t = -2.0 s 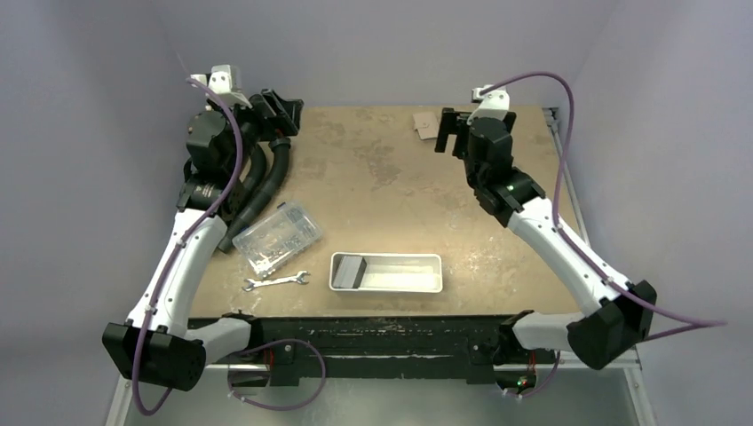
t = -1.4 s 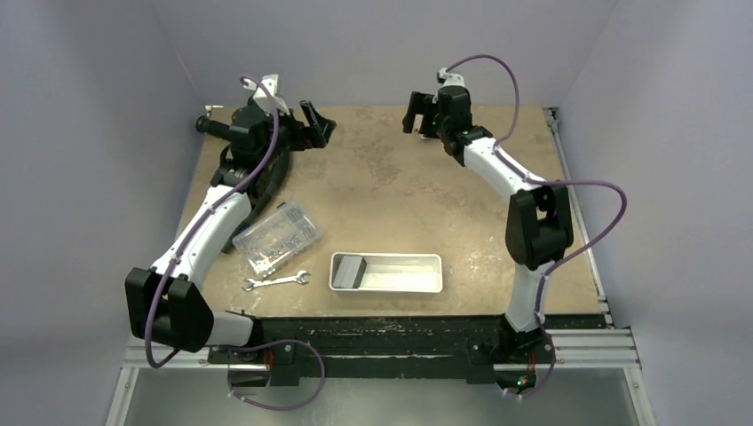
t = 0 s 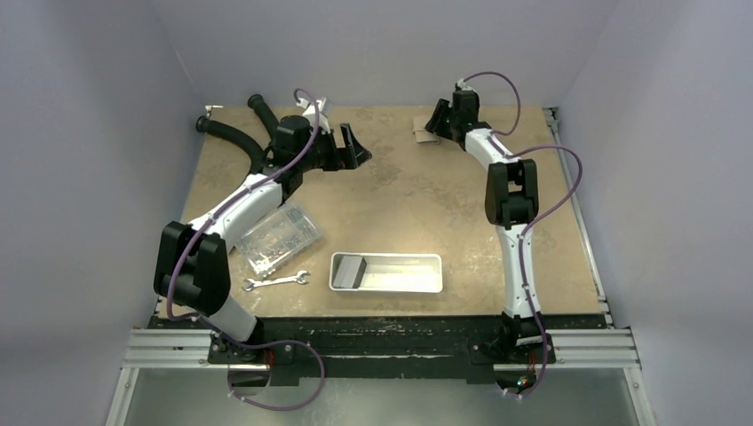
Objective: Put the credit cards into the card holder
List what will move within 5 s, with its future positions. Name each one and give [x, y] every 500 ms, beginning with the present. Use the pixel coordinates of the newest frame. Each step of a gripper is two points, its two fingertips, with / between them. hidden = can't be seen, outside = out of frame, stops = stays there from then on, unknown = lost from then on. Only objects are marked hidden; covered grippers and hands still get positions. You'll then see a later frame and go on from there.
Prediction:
beige card holder with blue sleeves: [426, 128] [428, 174] [430, 179] [431, 181] [430, 176] [428, 173] [425, 173] stops
robot's left gripper: [345, 156]/[370, 155] [367, 173]/[391, 174] [409, 185]/[416, 184] [416, 188]/[418, 188] [418, 186]/[419, 186] [410, 187]/[416, 186] [415, 170]/[425, 168] [410, 173]/[415, 171] [407, 172]/[412, 171] [396, 171]/[411, 169] [395, 172]/[414, 169]
robot's right gripper: [426, 128]/[438, 132] [432, 174]/[445, 178] [437, 172]/[449, 176] [424, 176]/[433, 179] [418, 170]/[426, 173] [426, 163]/[435, 168] [431, 165]/[444, 169] [429, 170]/[443, 176] [428, 178]/[433, 182] stops

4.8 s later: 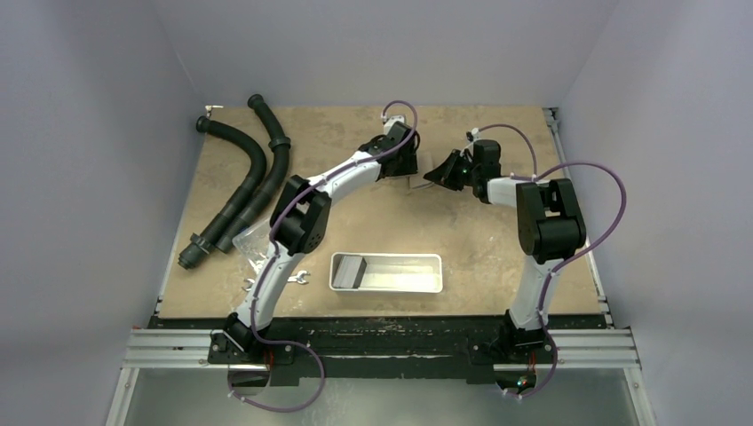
robot's left gripper: [395, 171]/[413, 169] [409, 165]/[423, 163] [413, 171]/[422, 169] [413, 169]/[415, 169] [387, 171]/[388, 171] [406, 167]/[425, 166] [406, 171]/[421, 171] [404, 173]/[423, 172] [413, 172]/[417, 171] [410, 173]/[414, 173] [370, 174]/[371, 174]

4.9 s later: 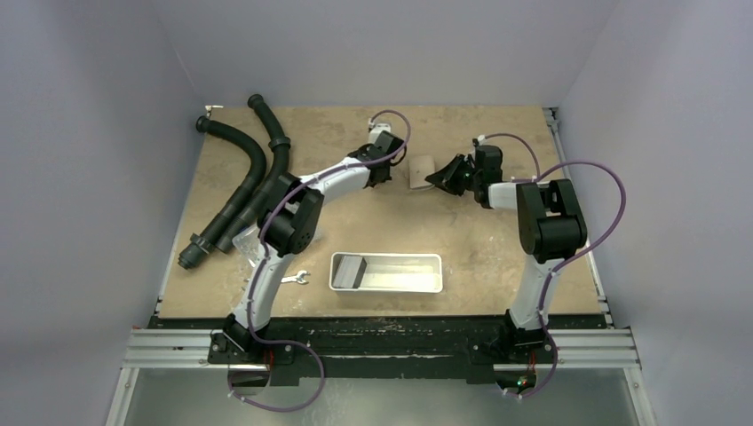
robot's left gripper: [375, 175]/[377, 175] [380, 168]/[402, 169] [404, 170]/[421, 172] [403, 171]/[405, 171] [406, 165]/[408, 164] [418, 161]/[419, 161] [417, 162]/[418, 162] [416, 163]/[417, 163] [409, 164]/[411, 164] [402, 170]/[403, 170] [397, 178]/[398, 178]
robot's right gripper: [431, 180]/[432, 181] [433, 178]/[434, 179] [432, 178]/[434, 179] [432, 178]/[434, 179] [436, 174]/[452, 181] [420, 171]/[444, 173] [425, 175]/[449, 177] [431, 173]/[450, 176] [452, 166]/[473, 173] [423, 163]/[437, 163] [408, 175]/[428, 173]

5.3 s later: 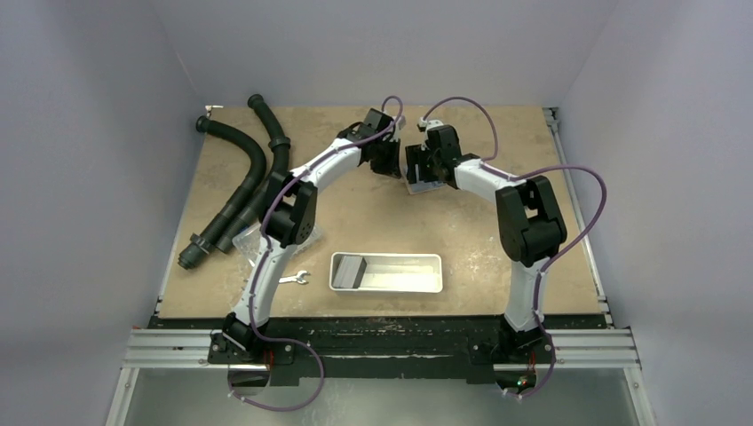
robot's left gripper: [398, 176]/[399, 176] [401, 168]/[403, 168] [401, 168]/[403, 168] [401, 168]/[403, 168] [412, 152]/[414, 152] [413, 153]/[415, 153] [412, 153]/[414, 153] [411, 156]/[412, 156] [407, 159]/[409, 159] [405, 162]/[406, 162] [393, 159]/[406, 160]
robot's right gripper: [410, 176]/[431, 172] [410, 177]/[431, 174] [416, 175]/[433, 173] [436, 162]/[456, 163] [438, 168]/[459, 171] [420, 164]/[439, 166] [421, 166]/[437, 167] [423, 171]/[437, 172] [427, 168]/[443, 170] [408, 173]/[424, 173] [422, 166]/[430, 168]

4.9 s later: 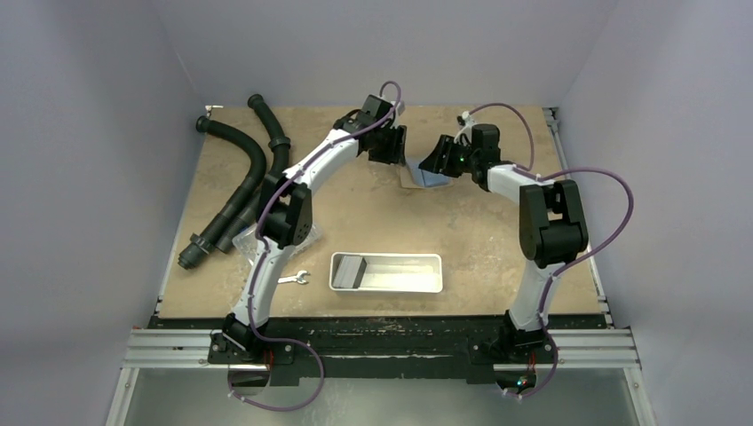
robot's left gripper: [391, 162]/[404, 163] [413, 150]/[417, 150] [399, 178]/[401, 178] [399, 178]/[401, 178] [386, 168]/[399, 168] [344, 185]/[365, 189] [325, 206]/[349, 211] [315, 198]/[340, 204] stops
robot's right gripper: [420, 166]/[430, 168] [414, 176]/[416, 177] [426, 170]/[430, 171] [437, 172]/[443, 173] [434, 166]/[451, 169] [413, 195]/[435, 193] [366, 272]/[385, 271] [355, 274]/[372, 277] [352, 275]/[363, 277] stops

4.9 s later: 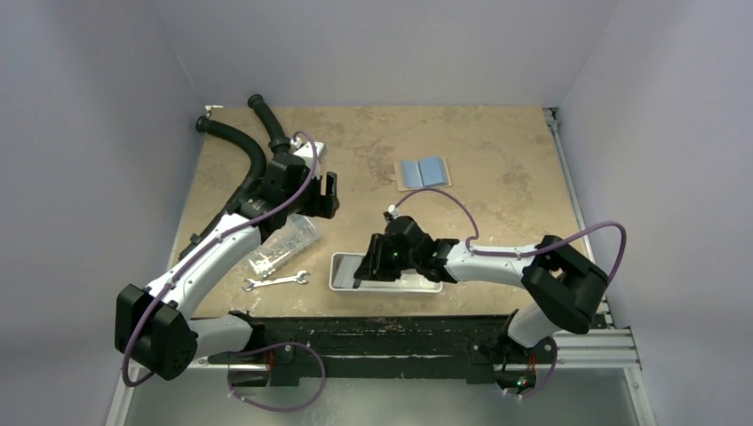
robot's right gripper: [355, 274]/[363, 276] [356, 275]/[363, 276] [356, 276]/[363, 278] [354, 274]/[365, 277] [346, 272]/[361, 277] [347, 272]/[357, 275] [350, 273]/[354, 274] [353, 273]/[354, 273] [358, 273]/[359, 274] [362, 272]/[362, 272] [370, 262]/[370, 262]

